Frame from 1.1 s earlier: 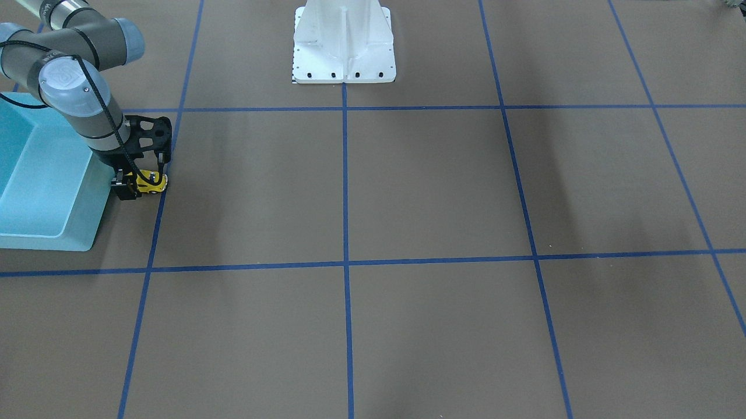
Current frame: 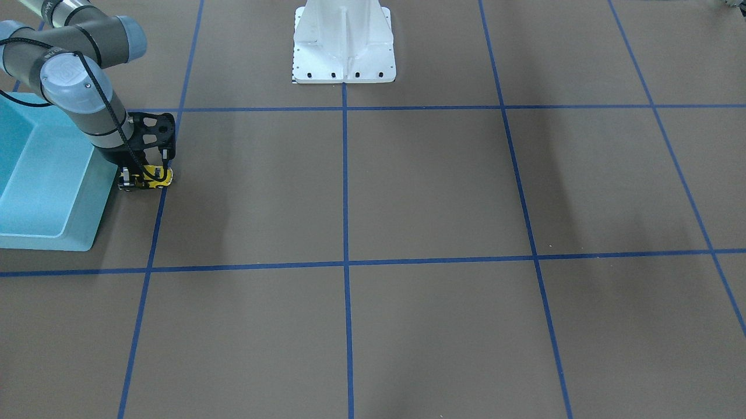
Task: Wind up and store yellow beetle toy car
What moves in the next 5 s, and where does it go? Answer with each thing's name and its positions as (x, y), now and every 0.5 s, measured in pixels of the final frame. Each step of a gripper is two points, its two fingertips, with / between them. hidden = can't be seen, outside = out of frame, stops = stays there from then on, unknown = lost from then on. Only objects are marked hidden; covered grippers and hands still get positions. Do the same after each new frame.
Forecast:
yellow beetle toy car: (150, 177) (103, 156) (56, 136) (30, 156) (32, 165) (38, 167) (43, 169) (49, 170) (55, 172) stops
robot's right gripper: (144, 163)/(144, 181) (125, 135)/(122, 155) (49, 119)/(46, 141) (22, 146)/(19, 166) (17, 154)/(14, 173) (28, 155)/(24, 174) (38, 155)/(35, 174) (42, 155)/(41, 173) (43, 150)/(40, 177) (41, 140)/(35, 179) outside

